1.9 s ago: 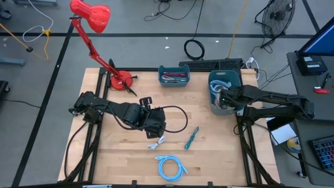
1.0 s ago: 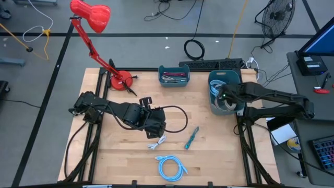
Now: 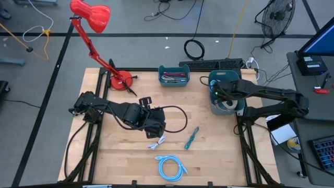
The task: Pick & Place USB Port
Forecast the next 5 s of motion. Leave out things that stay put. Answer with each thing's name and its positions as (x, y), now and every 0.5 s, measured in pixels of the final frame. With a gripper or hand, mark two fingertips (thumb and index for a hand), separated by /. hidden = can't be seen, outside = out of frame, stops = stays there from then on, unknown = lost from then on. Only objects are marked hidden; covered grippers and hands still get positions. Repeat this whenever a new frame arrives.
small white USB cable: (157, 143) (157, 143) (157, 143) (157, 143) (157, 143) (157, 143) (157, 143) (157, 143) hidden (175, 124) (171, 96)
robot's left gripper: (156, 115)/(156, 116) (155, 115)/(156, 116) (155, 115)/(155, 116) (156, 115)/(156, 116) (156, 115)/(156, 116) (156, 116)/(156, 116) (156, 129)/(157, 133) (159, 140)/(162, 146) (154, 138)/(156, 143) (165, 132)/(166, 133) (179, 86)/(179, 87)
robot's right gripper: (223, 95)/(223, 95) (222, 101)/(222, 101) (222, 103)/(222, 103) (220, 95)/(220, 95) (205, 98)/(205, 98) (202, 126)/(202, 126) (212, 148)/(212, 148) (214, 147)/(214, 147) (215, 146)/(215, 146) (212, 141)/(212, 141) (207, 124)/(207, 124)

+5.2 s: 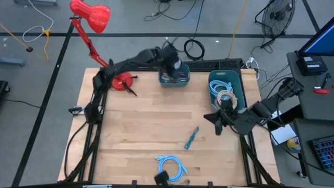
small white USB cable: (169, 77) (170, 77) (173, 77) (174, 80) (175, 79) (175, 79) hidden (176, 79) stops
human hand: outside outside (152, 186)/(155, 182) (157, 187)/(156, 183) (161, 185)/(158, 179) outside outside outside outside outside outside
robot's left gripper: (174, 71)/(175, 72) (169, 74)/(169, 75) (171, 79)/(171, 80) (172, 83)/(172, 85) (173, 76)/(174, 80) (178, 81)/(178, 85) (178, 114)/(178, 114) (189, 126)/(189, 127) (190, 145)/(191, 145) (180, 151)/(180, 153) (173, 152)/(173, 159)
robot's right gripper: (204, 117)/(204, 117) (201, 108)/(201, 108) (199, 107)/(199, 107) (198, 106)/(198, 106) (198, 106)/(198, 106) (198, 105)/(198, 105) (199, 106)/(199, 106) (206, 123)/(206, 123) (219, 137)/(219, 137) (222, 141)/(222, 141) (221, 140)/(221, 140)

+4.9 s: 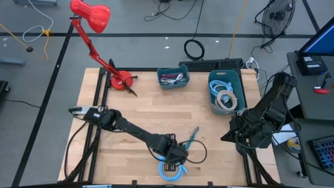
coiled light blue cable: (171, 168) (171, 167) (174, 160) (184, 125) (192, 96) (189, 91) (181, 96) (173, 101) (179, 102) (192, 93) (216, 97)
robot's left gripper: (174, 151)/(174, 158) (171, 154)/(171, 161) (170, 151)/(170, 153) (180, 119)/(181, 120) (188, 85)/(189, 86) (186, 80)/(187, 82) (177, 87)/(176, 88) (176, 91)/(175, 92) (177, 92)/(177, 93) (173, 86)/(173, 92) (171, 84)/(170, 90)
robot's right gripper: (221, 140)/(221, 140) (221, 140)/(221, 140) (221, 141)/(221, 141) (219, 139)/(219, 139) (214, 128)/(214, 128) (208, 104)/(208, 104) (196, 95)/(200, 94) (184, 100)/(188, 98) (184, 100)/(186, 99) (200, 91)/(200, 91) (224, 94)/(225, 94)

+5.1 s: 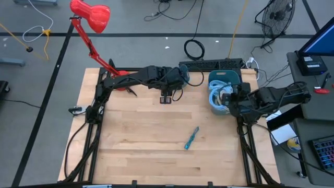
robot's left gripper: (171, 84)/(170, 90) (171, 84)/(171, 91) (172, 87)/(171, 94) (172, 88)/(172, 95) (172, 90)/(172, 96) (173, 90)/(173, 96) stops
robot's right gripper: (228, 94)/(228, 94) (231, 97)/(232, 97) (236, 103)/(237, 104) (238, 105)/(239, 105) (237, 104)/(239, 104) (233, 101)/(239, 101) (226, 98)/(231, 97) (225, 101)/(225, 101) (220, 107)/(220, 107) (220, 100)/(220, 100) (228, 98)/(228, 98)

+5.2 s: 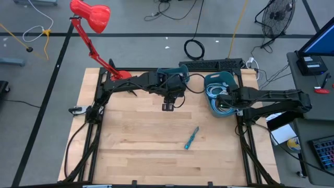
robot's left gripper: (175, 92)/(174, 98) (174, 92)/(173, 99) (174, 92)/(173, 99) (175, 94)/(175, 101) (176, 96)/(178, 102) (174, 101)/(175, 107) (173, 102)/(175, 109) stops
robot's right gripper: (230, 99)/(230, 99) (234, 101)/(234, 101) (228, 92)/(228, 92) (213, 107)/(213, 107) (202, 96)/(202, 96) (199, 90)/(199, 90) (204, 84)/(204, 84) (199, 89)/(199, 89) (202, 88)/(202, 88) (210, 84)/(210, 84) (200, 80)/(200, 80)

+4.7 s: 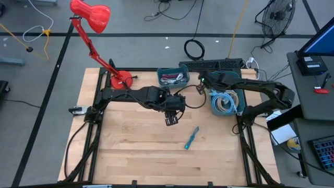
bundled teal USB cable: (192, 138) (192, 138) (192, 138) (192, 138) (192, 138) (193, 135) (193, 126) (184, 107) (189, 92) (193, 80) (194, 82)
robot's left gripper: (172, 104)/(174, 110) (173, 104)/(175, 111) (173, 105)/(175, 111) (173, 112)/(175, 118) (172, 115)/(175, 121) (172, 115)/(174, 122) (172, 115)/(174, 121) (160, 85)/(165, 90) (158, 67)/(163, 73) (186, 72)/(188, 79) (192, 75)/(192, 83)
robot's right gripper: (208, 81)/(208, 81) (201, 96)/(201, 96) (209, 128)/(208, 126) (201, 143)/(198, 137) (196, 138)/(194, 131) (197, 135)/(195, 128) (197, 127)/(197, 127) (190, 112)/(190, 112) (191, 92)/(191, 92) (195, 89)/(195, 89) (196, 89)/(196, 89)

